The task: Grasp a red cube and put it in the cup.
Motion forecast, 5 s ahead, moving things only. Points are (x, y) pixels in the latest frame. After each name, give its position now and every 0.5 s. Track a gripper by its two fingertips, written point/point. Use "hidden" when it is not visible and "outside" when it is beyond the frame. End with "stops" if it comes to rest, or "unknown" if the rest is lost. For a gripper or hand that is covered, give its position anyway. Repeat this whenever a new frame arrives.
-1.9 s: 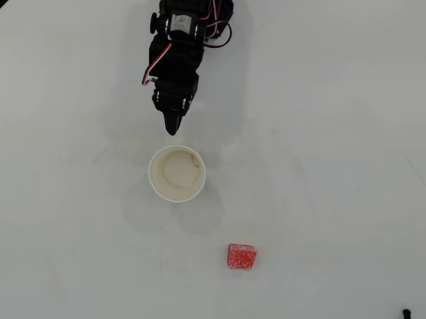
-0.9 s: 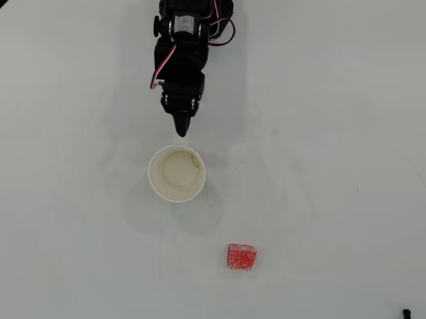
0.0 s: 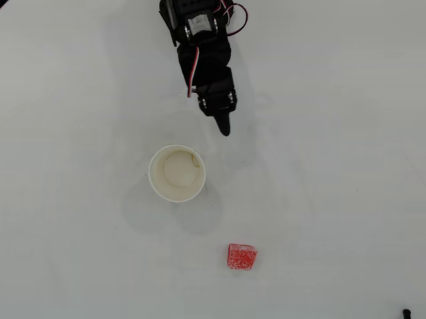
white paper cup: (177, 173) (177, 173) (177, 173) (177, 173) (177, 173) (177, 173) (177, 173) (177, 173) (175, 174) (168, 176) (168, 175)
gripper: (224, 128)/(224, 128) (233, 127)/(233, 127) (239, 121)/(239, 121) (248, 135)/(248, 135) (258, 162)/(258, 162) (251, 181)/(252, 181) (246, 177)/(247, 177) (245, 196)/(255, 194) (231, 216)/(247, 214) (223, 225)/(243, 224) (216, 238)/(241, 234)

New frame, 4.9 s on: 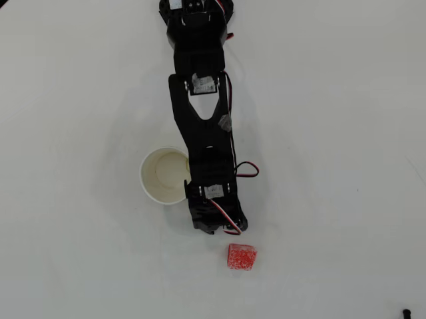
red cube: (242, 257) (242, 257) (242, 257) (242, 257) (242, 257) (242, 257) (244, 260) (244, 261) (243, 262) (240, 264) (230, 257)
gripper: (217, 236)/(241, 233) (217, 244)/(242, 241) (217, 247)/(242, 243) (225, 248)/(252, 243) (229, 243)/(257, 237) (230, 247)/(259, 241) (231, 254)/(260, 248) (233, 264)/(262, 257) (233, 264)/(262, 257) (230, 265)/(244, 261) (223, 256)/(236, 253)

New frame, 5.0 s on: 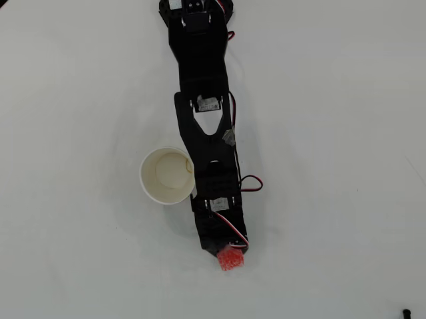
red cube: (230, 257) (225, 231) (220, 225) (212, 226) (201, 221) (187, 213) (168, 201) (154, 182) (148, 163) (143, 152) (140, 154)
gripper: (223, 256)/(236, 253) (218, 227)/(232, 225) (217, 227)/(231, 225) (211, 228)/(226, 227) (199, 230)/(215, 229) (190, 225)/(206, 225) (161, 206)/(177, 208) (145, 187)/(160, 190) (141, 163)/(157, 167) (139, 155)/(154, 159) (132, 157)/(155, 164)

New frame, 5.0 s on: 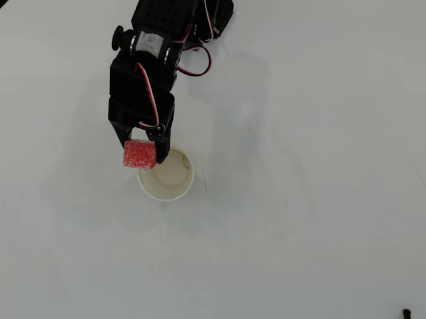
red cube: (140, 154) (166, 156) (171, 162) (174, 167) stops
gripper: (132, 157)/(155, 164) (132, 156)/(165, 166) (131, 157)/(165, 167) (131, 156)/(165, 166) (132, 154)/(145, 158) (148, 135)/(148, 135) (150, 125)/(150, 125) (148, 124)/(148, 124) (166, 123)/(166, 123) (178, 116)/(178, 116) (187, 115)/(187, 115)

